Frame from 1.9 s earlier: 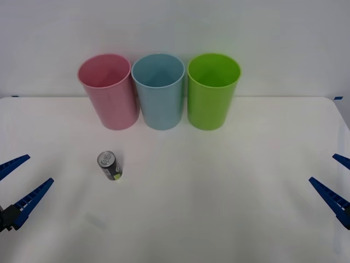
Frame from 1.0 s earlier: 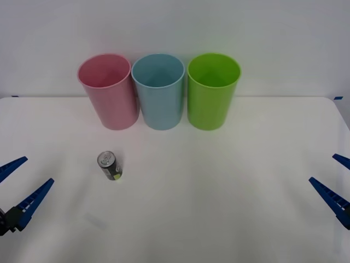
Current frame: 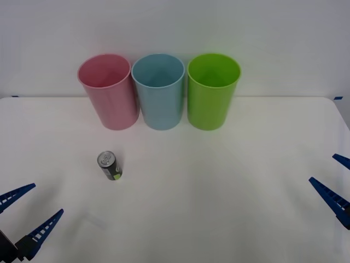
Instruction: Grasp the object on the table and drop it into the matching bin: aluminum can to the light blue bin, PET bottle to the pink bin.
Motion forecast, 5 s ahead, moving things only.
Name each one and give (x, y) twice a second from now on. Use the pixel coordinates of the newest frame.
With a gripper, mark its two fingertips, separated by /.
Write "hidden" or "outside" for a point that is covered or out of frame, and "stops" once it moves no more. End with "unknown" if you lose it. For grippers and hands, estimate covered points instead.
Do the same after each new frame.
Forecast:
robot's left gripper: (61, 212)/(35, 188) (70, 213)/(43, 194) (82, 205)/(55, 190) (93, 197)/(68, 182) (103, 191)/(78, 177) (111, 186)/(86, 173) (118, 179)/(94, 167) (124, 175)/(100, 163) (128, 171)/(103, 160) (132, 169)/(108, 158) (131, 167)/(110, 158)

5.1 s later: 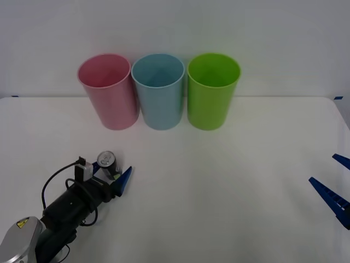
black aluminum soda can: (110, 165) (112, 164) (104, 165) (89, 159) (73, 141) (64, 114) (77, 88) (104, 67) (113, 46) (126, 35) (139, 27)
robot's left gripper: (129, 167)/(111, 159) (120, 163)/(118, 162) (112, 162)/(110, 161) (98, 156)/(96, 155) (84, 135)/(82, 134) (77, 108)/(75, 107) (96, 82)/(93, 82) (117, 62)/(115, 61) (124, 45)/(122, 44) (137, 34)/(135, 34) (149, 26)/(147, 26)

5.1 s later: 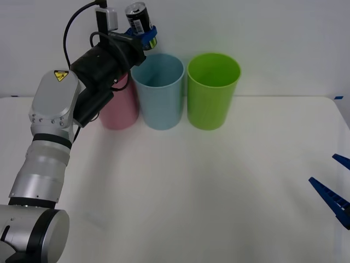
black aluminum soda can: (141, 26) (150, 25) (155, 53) hidden hidden hidden hidden hidden hidden hidden hidden
robot's left gripper: (150, 26)/(148, 25) (159, 23)/(157, 23) (168, 25)/(149, 21) (174, 27)/(144, 21) (170, 33)/(142, 29) (158, 45)/(132, 41) (137, 63)/(114, 56) (118, 93)/(98, 79) (104, 126)/(87, 103) (84, 158)/(67, 128) (66, 183)/(49, 151)

